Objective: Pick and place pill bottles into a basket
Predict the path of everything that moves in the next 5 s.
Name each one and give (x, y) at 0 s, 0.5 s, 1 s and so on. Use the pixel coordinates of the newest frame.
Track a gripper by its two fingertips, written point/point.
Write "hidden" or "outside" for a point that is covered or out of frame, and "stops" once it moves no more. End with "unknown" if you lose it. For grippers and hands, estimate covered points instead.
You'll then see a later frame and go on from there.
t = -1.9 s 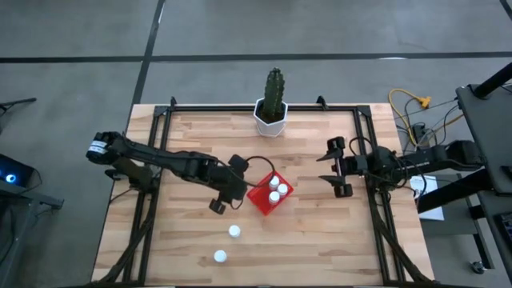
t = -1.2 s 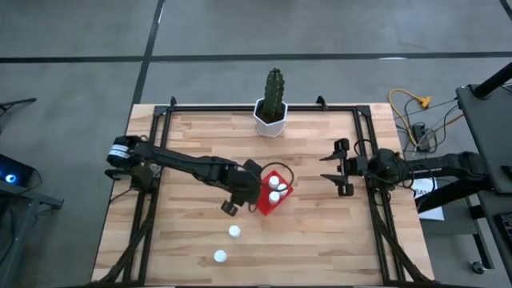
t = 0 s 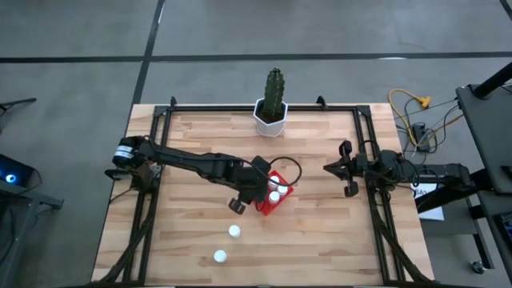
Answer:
robot's left gripper: (265, 188)/(261, 194) (263, 189)/(259, 196) (268, 188)/(264, 195) (270, 183)/(266, 189) (273, 184)/(269, 191) (273, 189)/(269, 195) (274, 189)/(270, 195) stops

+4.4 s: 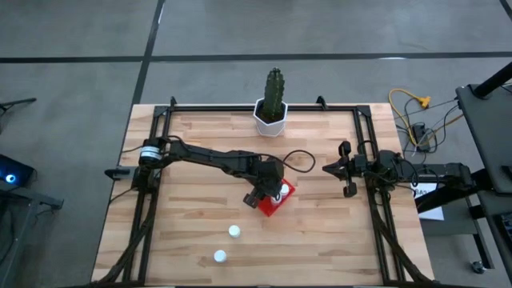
robot's left gripper: (276, 187)/(271, 194) (276, 186)/(271, 195) (274, 184)/(268, 193) (257, 202)/(250, 210) (245, 218)/(238, 227) (237, 231)/(230, 240) (237, 225)/(230, 234) (241, 225)/(235, 235) stops

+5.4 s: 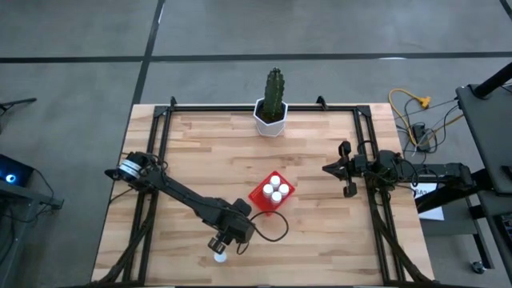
robot's left gripper: (240, 230)/(235, 238) (243, 226)/(237, 234) (251, 214)/(246, 221) (260, 200)/(254, 207) (264, 191)/(259, 198) (264, 192)/(259, 199) (263, 191)/(258, 198) (262, 187)/(257, 196) (262, 185)/(256, 194) (256, 186)/(250, 196) (250, 207)/(242, 217)

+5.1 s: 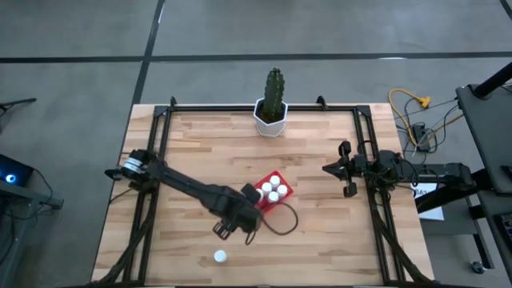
robot's left gripper: (248, 210)/(241, 220) (234, 237)/(226, 247) (226, 255)/(218, 266) (225, 255)/(217, 265) (224, 251)/(217, 262) (228, 255)/(220, 265) (229, 254)/(221, 264) (228, 255)/(223, 263) (235, 251)/(229, 259) (246, 232)/(240, 240) (258, 210)/(252, 218)

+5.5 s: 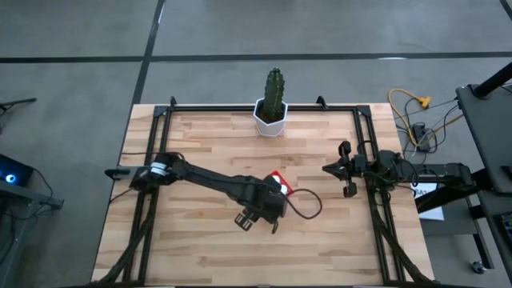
robot's left gripper: (266, 202)/(260, 210) (270, 197)/(264, 205) (269, 199)/(264, 206) (271, 200)/(265, 207) (272, 199)/(265, 209) (273, 194)/(265, 205) (267, 183)/(261, 195) (247, 161)/(244, 174) (231, 148)/(231, 161) (210, 153)/(210, 156) (184, 153)/(184, 154)

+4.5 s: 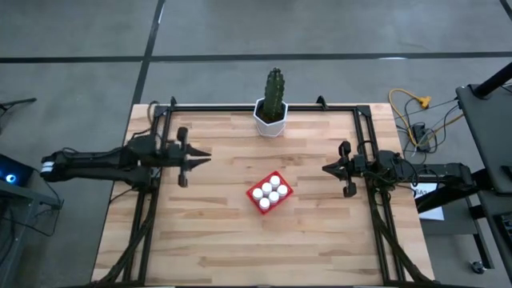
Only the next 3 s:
robot's left gripper: (210, 153)/(210, 156) (184, 153)/(184, 154) (188, 160)/(188, 161) (199, 167)/(199, 168) stops

